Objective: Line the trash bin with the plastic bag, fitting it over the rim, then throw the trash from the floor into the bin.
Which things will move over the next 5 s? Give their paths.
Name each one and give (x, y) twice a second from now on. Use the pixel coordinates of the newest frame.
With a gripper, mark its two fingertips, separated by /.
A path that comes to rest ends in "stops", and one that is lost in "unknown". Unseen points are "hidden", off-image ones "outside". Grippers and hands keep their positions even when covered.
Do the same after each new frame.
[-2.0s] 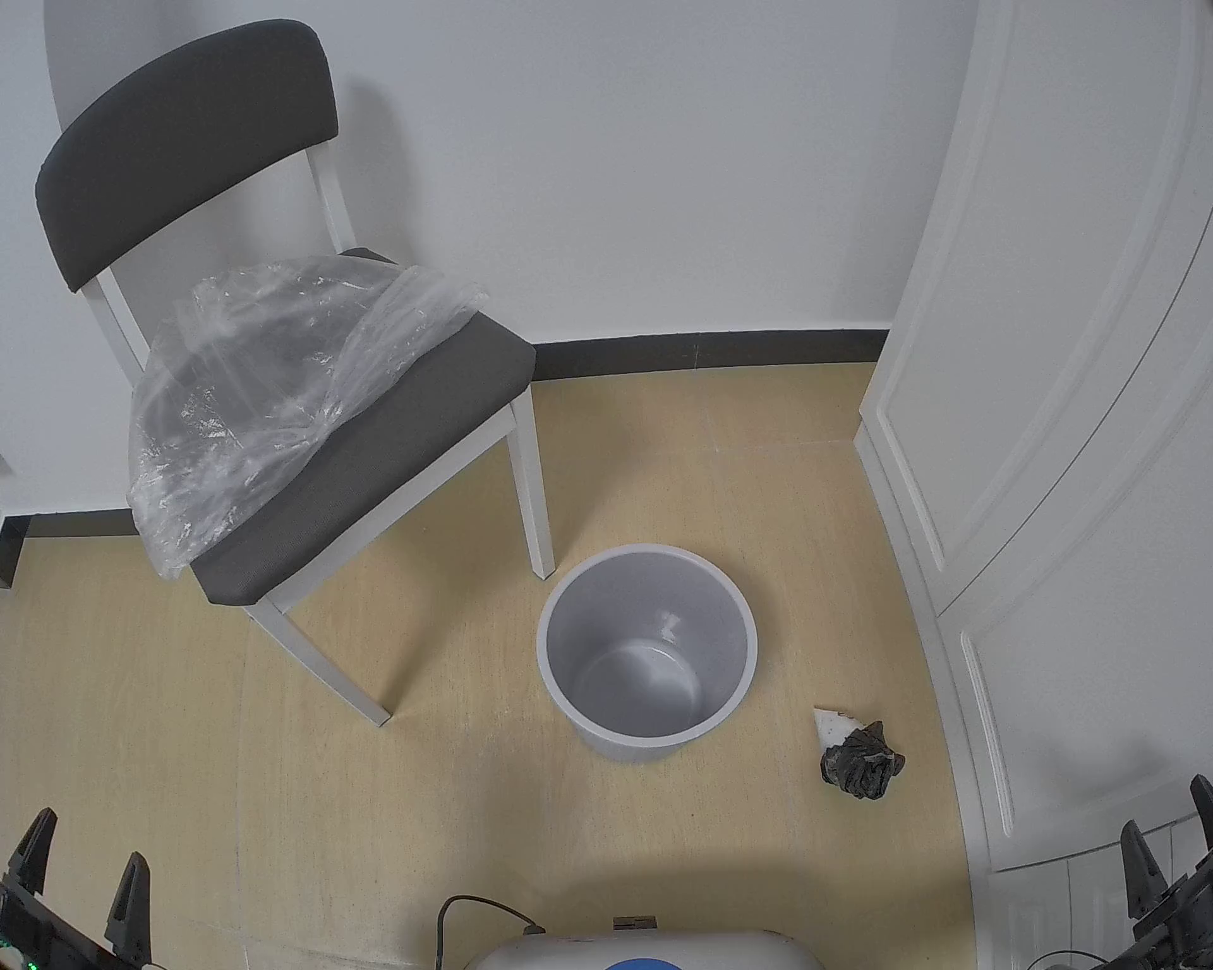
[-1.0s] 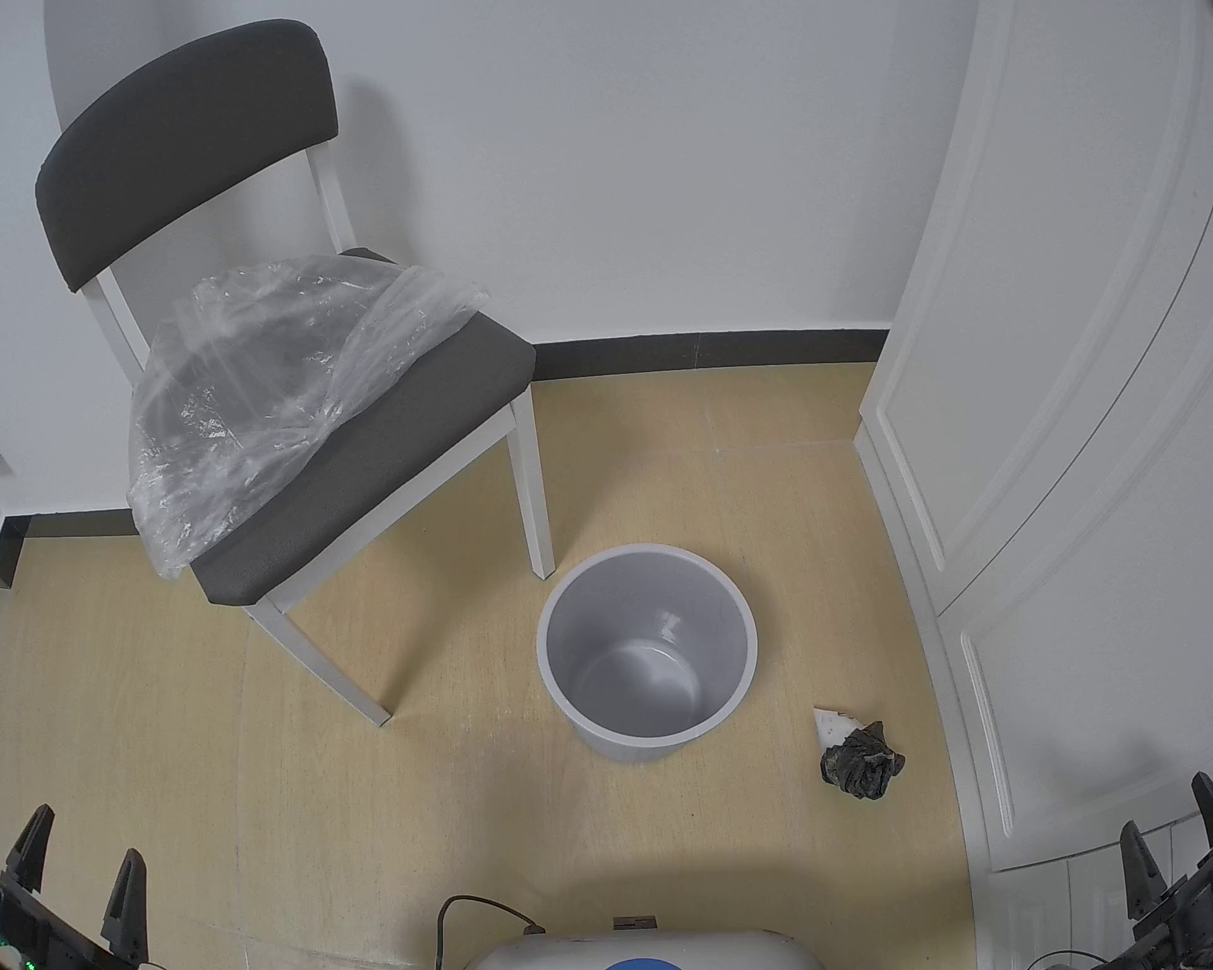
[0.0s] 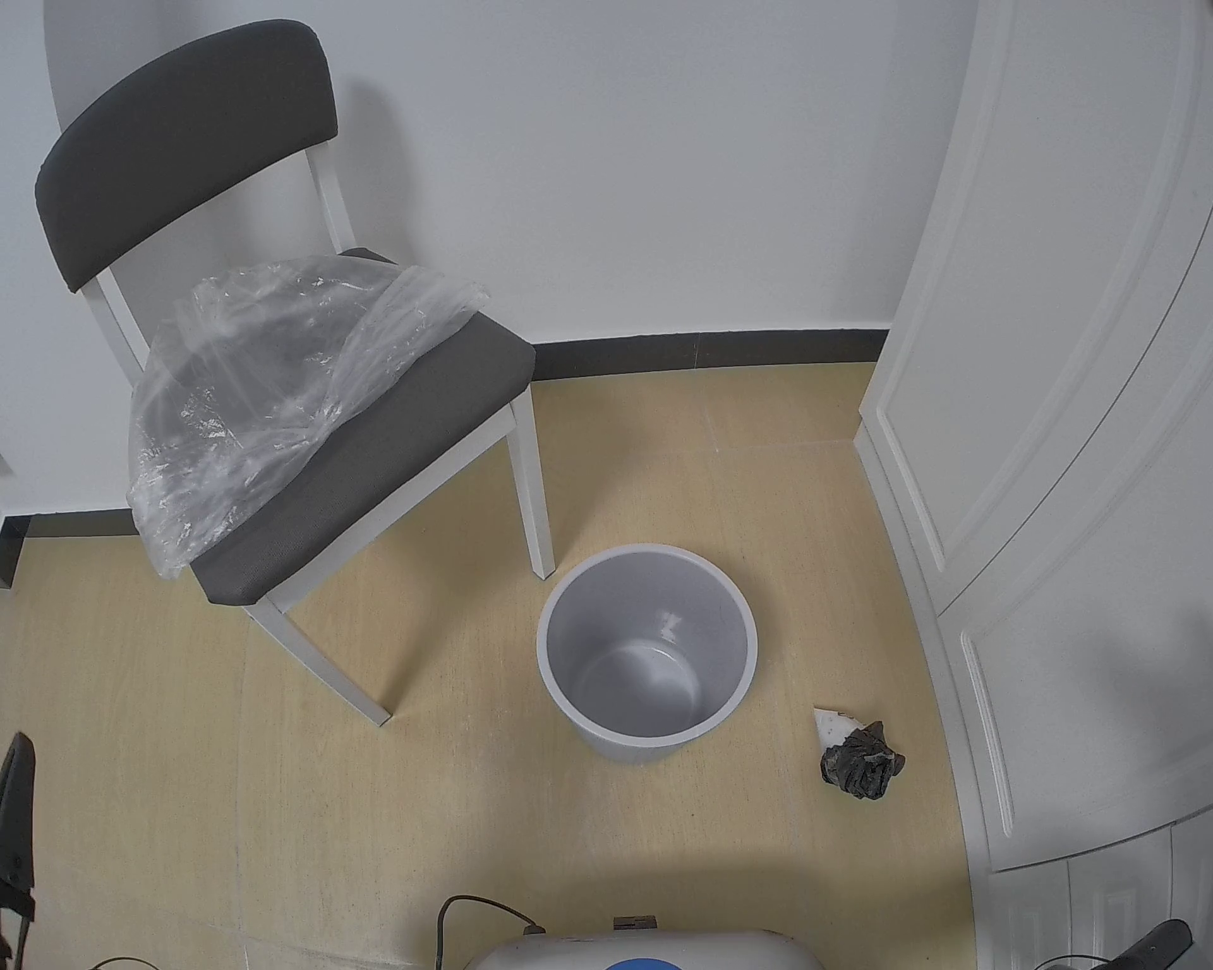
clear plastic bag: (279, 390) (279, 390) (279, 390) (279, 389) (280, 379) (282, 368) stops
robot's left gripper: outside/(26, 736) outside/(43, 609) (21, 536)/(114, 574) (70, 516)/(162, 569) (103, 520)/(189, 568) (97, 484)/(179, 522) (71, 445)/(155, 478) (71, 441)/(156, 468) (110, 448)/(135, 456) (139, 462)/(144, 463) (143, 425)/(148, 425)
robot's right gripper: outside (1205, 425)/outside (1069, 387)/(1126, 428) (1011, 427)/(1079, 460) (1012, 428)/(1079, 464) (1018, 422)/(1084, 461) (1023, 413)/(1088, 454) (1018, 417)/(1083, 458) (1012, 423)/(1078, 464) (988, 441)/(1056, 477) (947, 475)/(1020, 504)

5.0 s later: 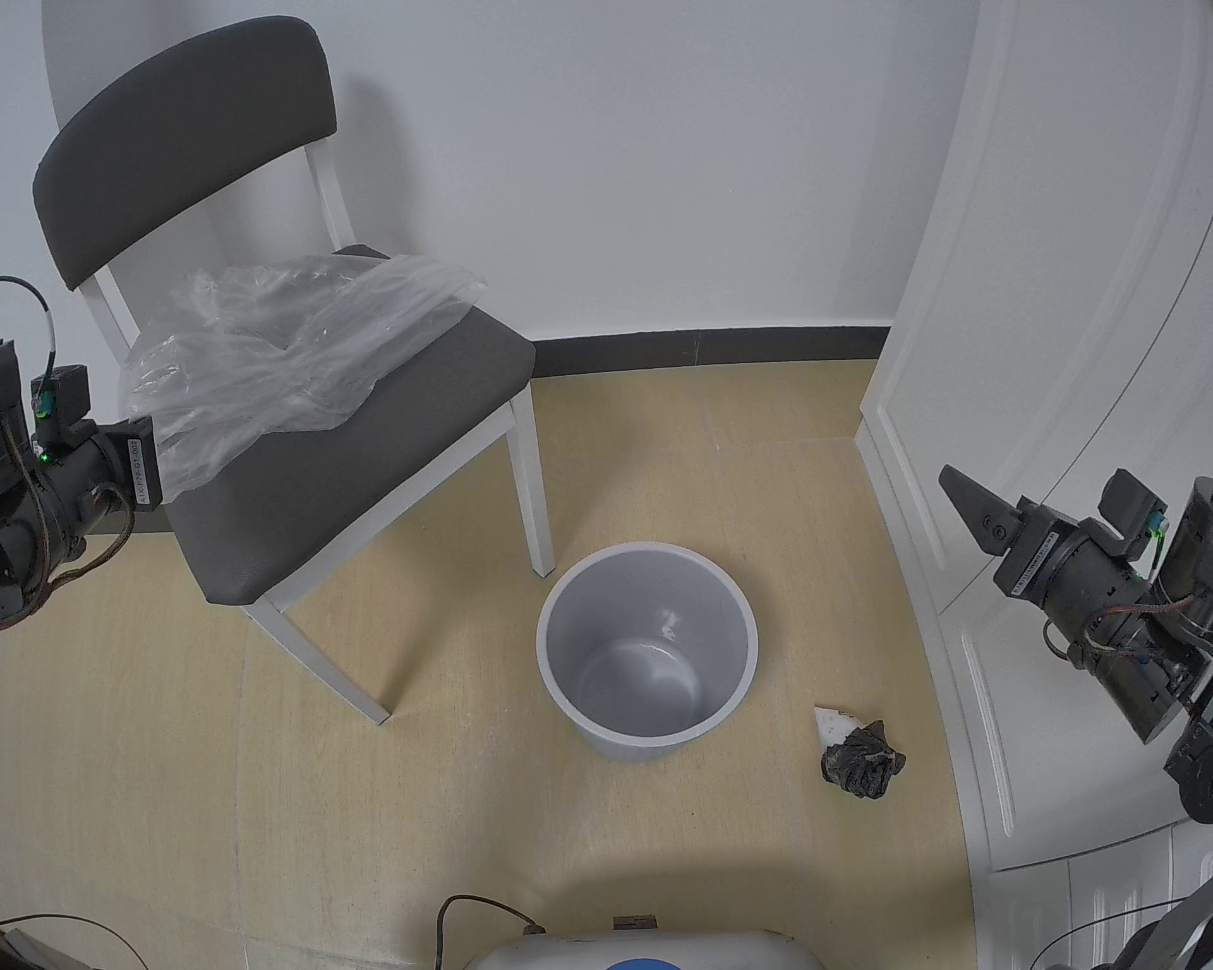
clear plastic bag: (281, 360) (290, 362) (307, 371) (318, 385) (345, 396) (364, 404) (398, 445) (464, 543) (504, 609) (471, 588) (427, 540)
robot's left gripper: (143, 425)/(148, 425) (183, 393)/(189, 393) (208, 375)/(214, 374) (244, 363)/(250, 362) (282, 358)/(288, 357) (298, 344)/(305, 344) (341, 297)/(348, 296) (348, 346)/(352, 350) (343, 268)/(345, 269) (359, 221)/(361, 221) (343, 144)/(344, 141)
robot's right gripper: (947, 475)/(1020, 504) (889, 534)/(976, 547) (862, 564)/(953, 569) (849, 588)/(941, 586) (839, 605)/(933, 598) (832, 616)/(926, 607) (816, 629)/(910, 621) (848, 561)/(927, 575) (848, 590)/(922, 596) (822, 715)/(891, 706) (733, 649)/(801, 660)

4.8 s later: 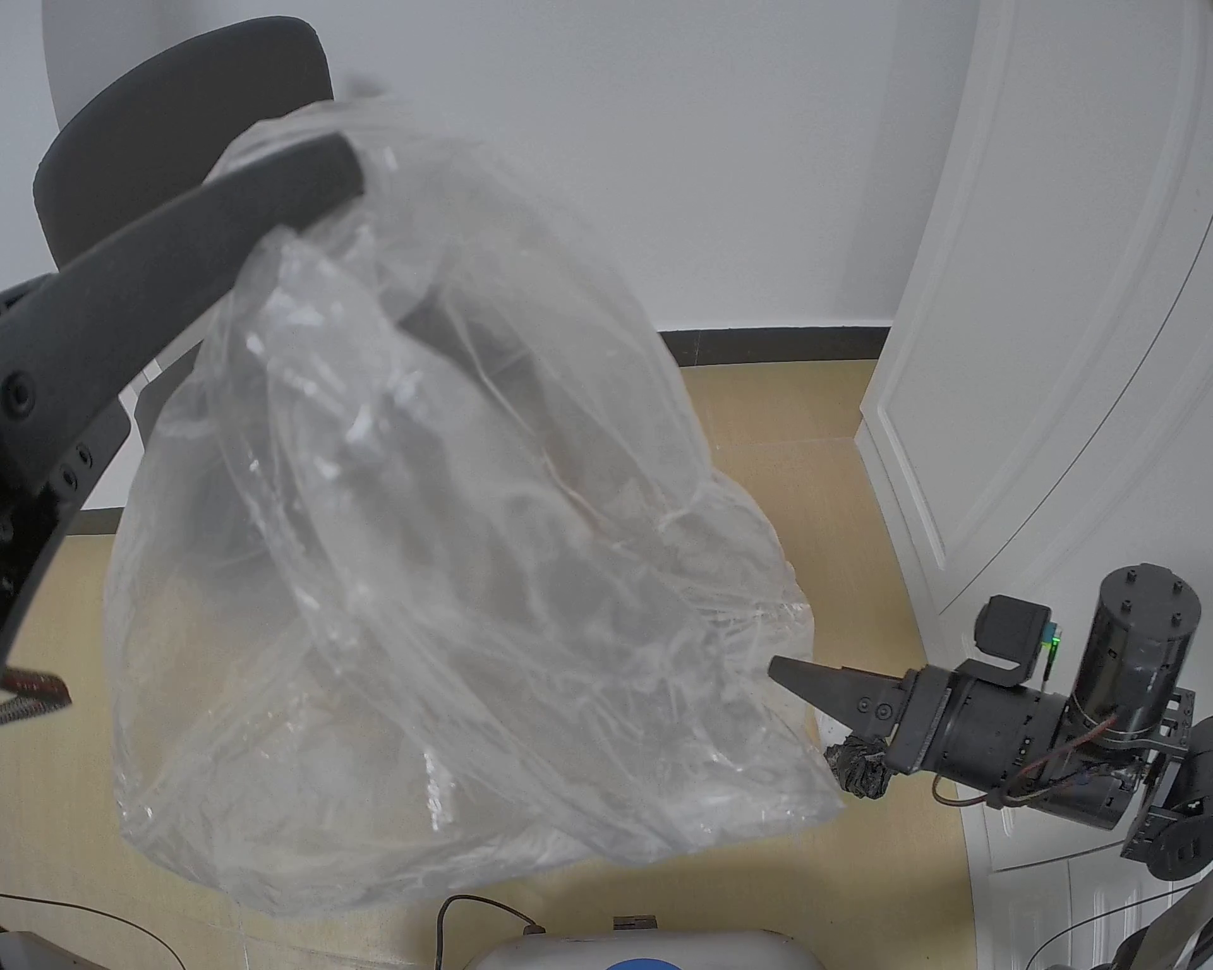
clear plastic bag: (430, 553) (423, 521) (426, 497) (495, 568) (582, 661) (624, 698) (635, 701) (656, 701) (663, 710) (669, 702) (675, 693)
robot's left gripper: (348, 161)/(350, 158) (321, 157)/(321, 154) (283, 186)/(280, 185) (313, 318)/(313, 321) (347, 644)/(352, 649) (342, 684)/(347, 688) (363, 657)/(369, 660) (365, 662)/(371, 665) (383, 673)/(389, 676) (371, 674)/(377, 677) (351, 684)/(357, 686)
robot's right gripper: (778, 668)/(843, 675) (695, 560)/(755, 586) (709, 511)/(760, 546) (755, 513)/(758, 515) (819, 541)/(822, 543) (844, 550)/(847, 551) (851, 583)/(855, 583) (887, 579)/(891, 579) (896, 609)/(901, 608) (907, 606)/(911, 604) (950, 593)/(955, 591)

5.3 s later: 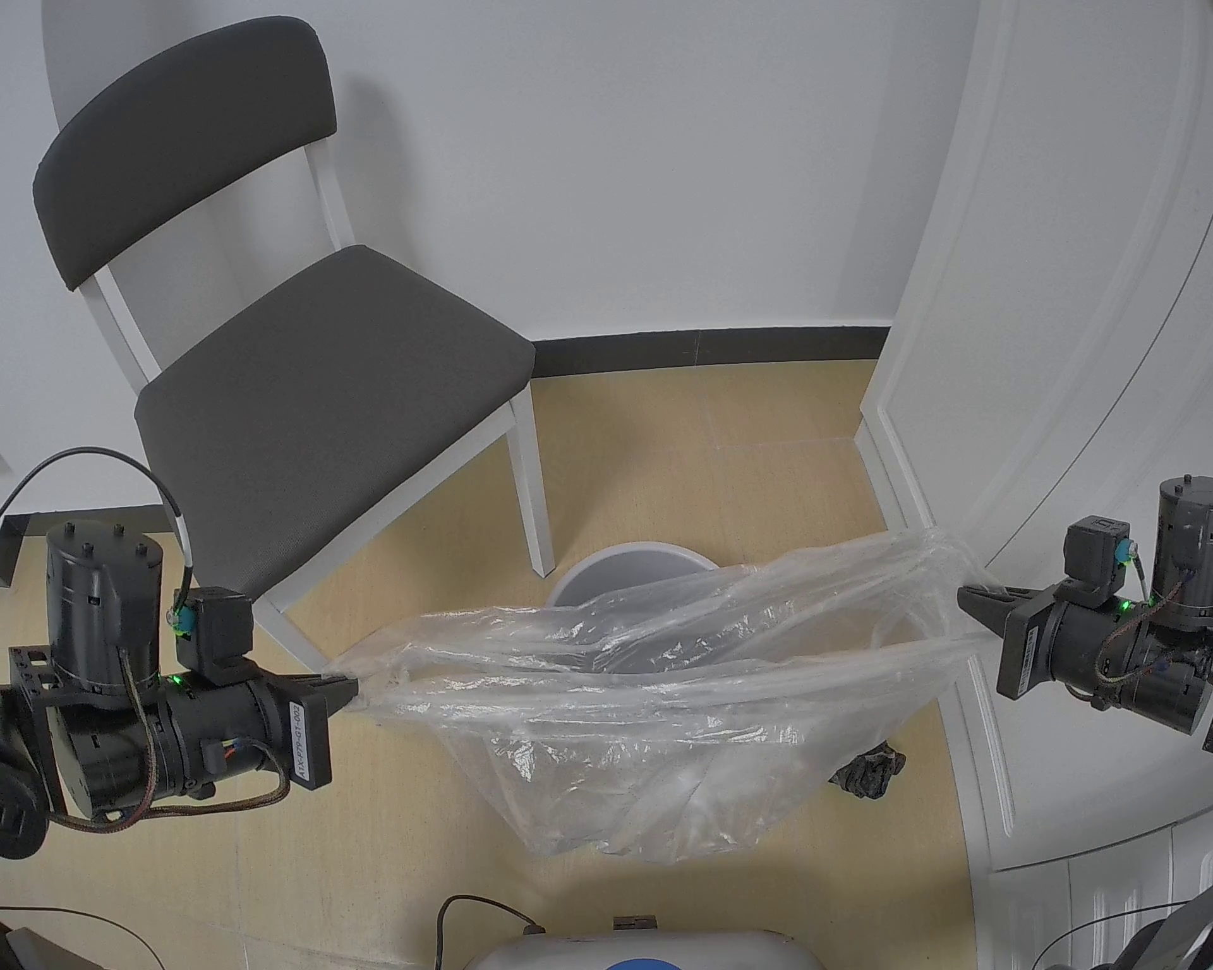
clear plastic bag: (679, 688) (689, 683) (699, 678) (694, 684) (656, 676) (648, 673) (642, 676) (636, 680) (629, 683) (623, 686) (619, 688)
robot's left gripper: (348, 684)/(354, 686) (360, 678)/(366, 680) (447, 614)/(453, 616) (562, 597)/(568, 599) (578, 584)/(585, 585) (590, 587)/(597, 588) (593, 592)/(600, 593) stops
robot's right gripper: (962, 597)/(967, 595) (959, 592)/(963, 590) (921, 603)/(924, 601) (806, 624)/(810, 622) (755, 608)/(759, 608) (742, 589)/(746, 589) (730, 600)/(734, 600) (723, 607)/(728, 607) (703, 606)/(707, 605) (697, 620)/(701, 620) (690, 618)/(694, 618)

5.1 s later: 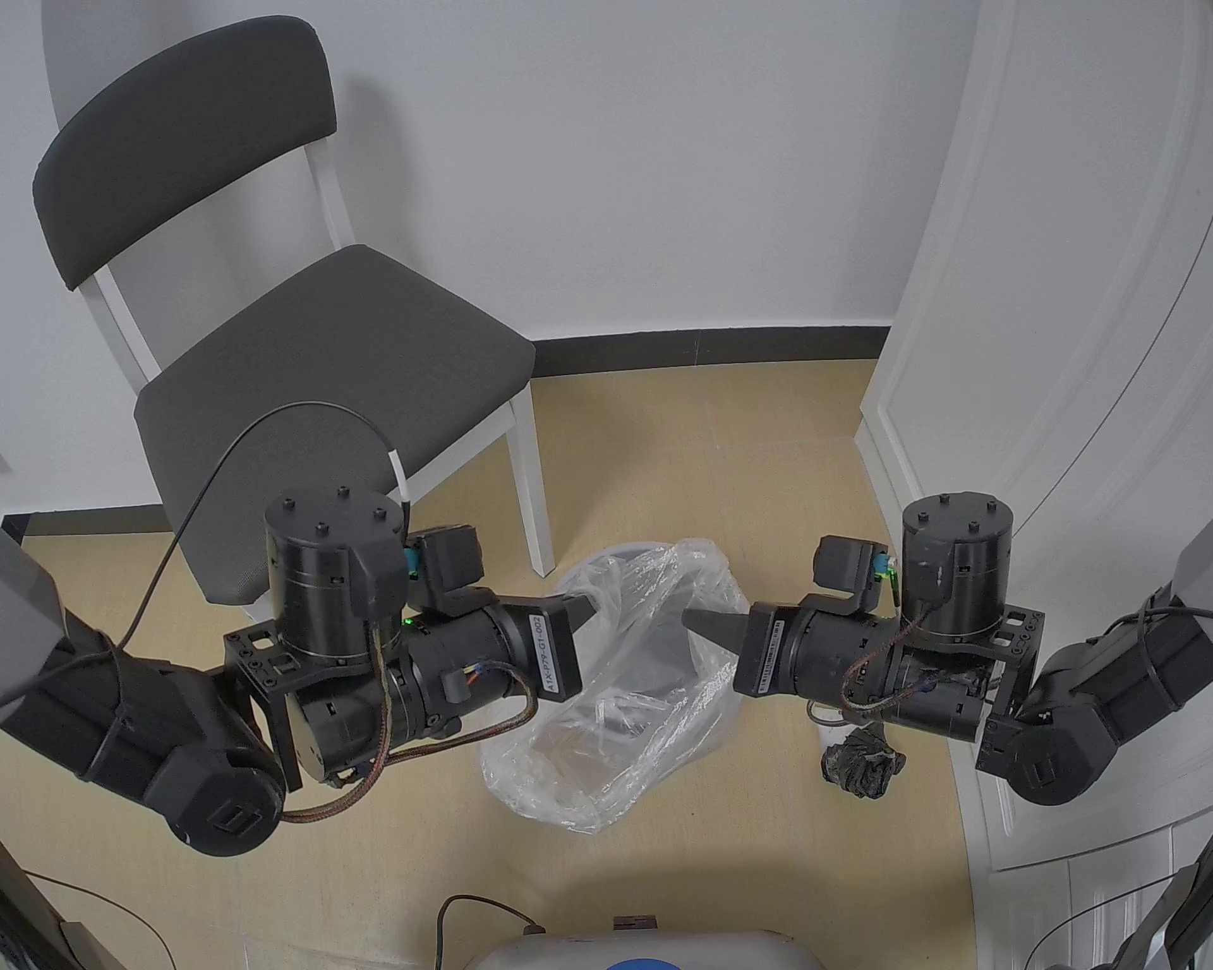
clear plastic bag: (618, 688) (614, 686) (648, 631) (684, 623) (719, 615) (717, 626) (704, 639) (679, 642) (646, 644) (649, 655) (651, 666)
robot's left gripper: (589, 600)/(595, 600) (584, 597)/(590, 597) (623, 508)/(629, 507) (672, 522)/(677, 521) (714, 524)/(719, 524) (717, 524)/(722, 523) (706, 561)/(710, 560) (614, 549)/(618, 547) (526, 558)/(530, 557) (494, 576)/(498, 574) (485, 654)/(490, 653)
robot's right gripper: (688, 619)/(692, 619) (685, 619)/(690, 619) (740, 563)/(744, 564) (791, 571)/(794, 572) (833, 556)/(836, 557) (811, 568)/(814, 569) (787, 584)/(790, 585) (774, 591)/(777, 592) (736, 589)/(739, 590) (731, 587)/(734, 589) (777, 594)/(780, 595)

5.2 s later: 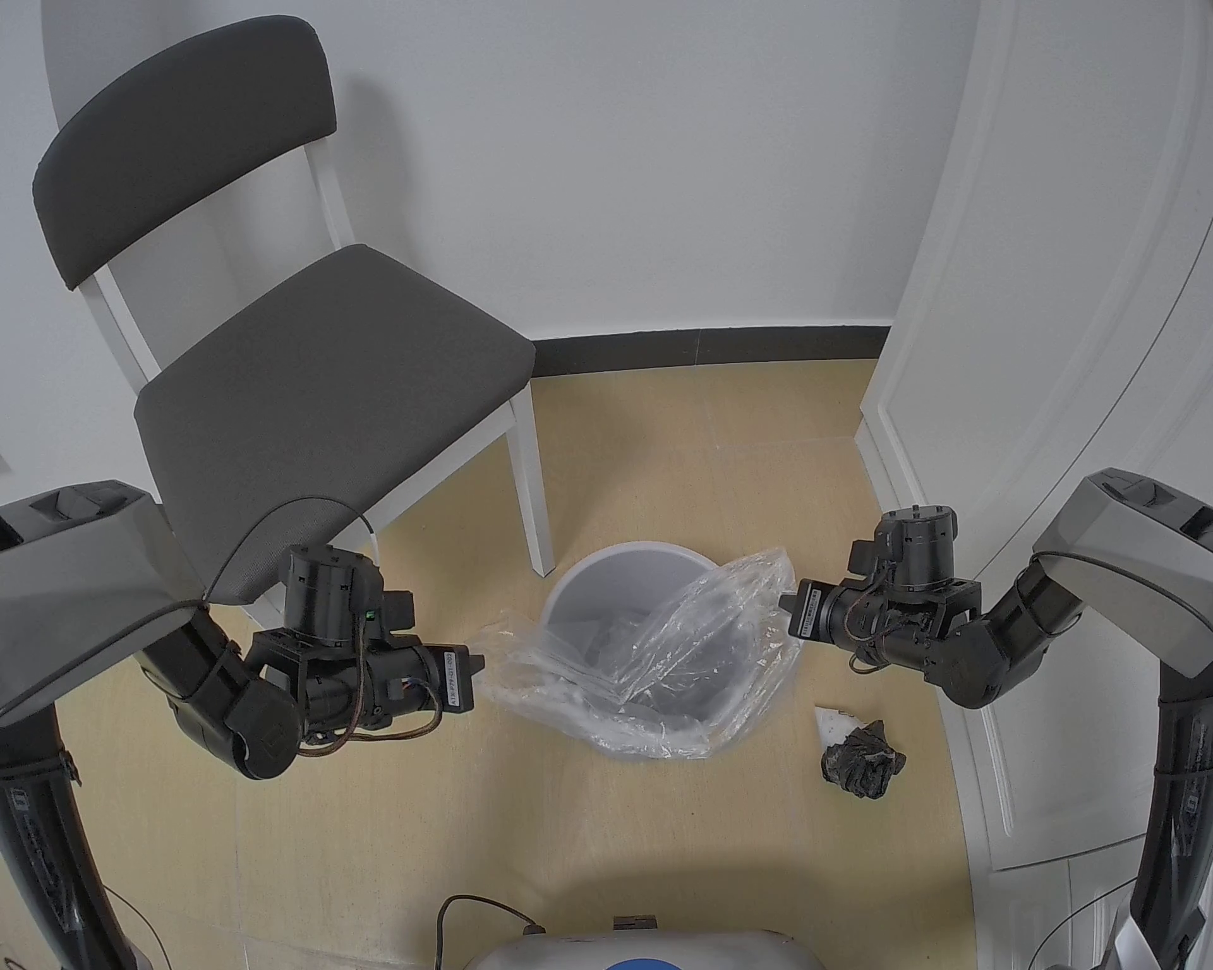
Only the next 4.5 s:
robot's left gripper: (476, 662)/(481, 662) (459, 681)/(464, 681) (450, 700)/(455, 701) (444, 707)/(449, 709) (445, 704)/(449, 706) (445, 705)/(450, 706) (438, 731)/(443, 732) (448, 741)/(453, 743) (431, 721)/(436, 722) (429, 726)/(434, 727)
robot's right gripper: (783, 603)/(786, 604) (789, 615)/(792, 615) (796, 628)/(800, 627) (799, 633)/(802, 632) (799, 636)/(803, 636) (801, 639)/(804, 639) (812, 661)/(816, 660) (812, 664)/(816, 663) (836, 669)/(839, 668) (843, 667)/(846, 666)

